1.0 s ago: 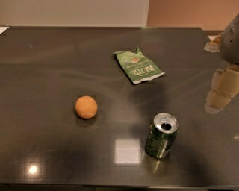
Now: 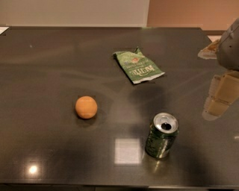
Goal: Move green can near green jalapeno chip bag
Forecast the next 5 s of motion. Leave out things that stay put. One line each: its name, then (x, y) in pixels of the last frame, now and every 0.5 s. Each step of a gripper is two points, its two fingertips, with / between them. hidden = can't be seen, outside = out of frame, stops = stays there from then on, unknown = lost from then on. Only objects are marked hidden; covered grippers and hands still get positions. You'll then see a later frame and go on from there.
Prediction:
green soda can: (162, 136) (162, 136) (162, 136) (162, 136) (162, 136) (161, 135) (160, 133) (160, 120) (161, 99) (162, 82) (162, 72)
robot gripper: (199, 55)/(208, 118) (187, 70)/(201, 135) (173, 84)/(194, 153) (165, 93)/(191, 164) (159, 97)/(187, 169) (156, 106)/(175, 157) (155, 115)/(166, 142) (155, 101)/(165, 128) (158, 79)/(165, 105) (160, 64)/(165, 87) (161, 56)/(164, 75)

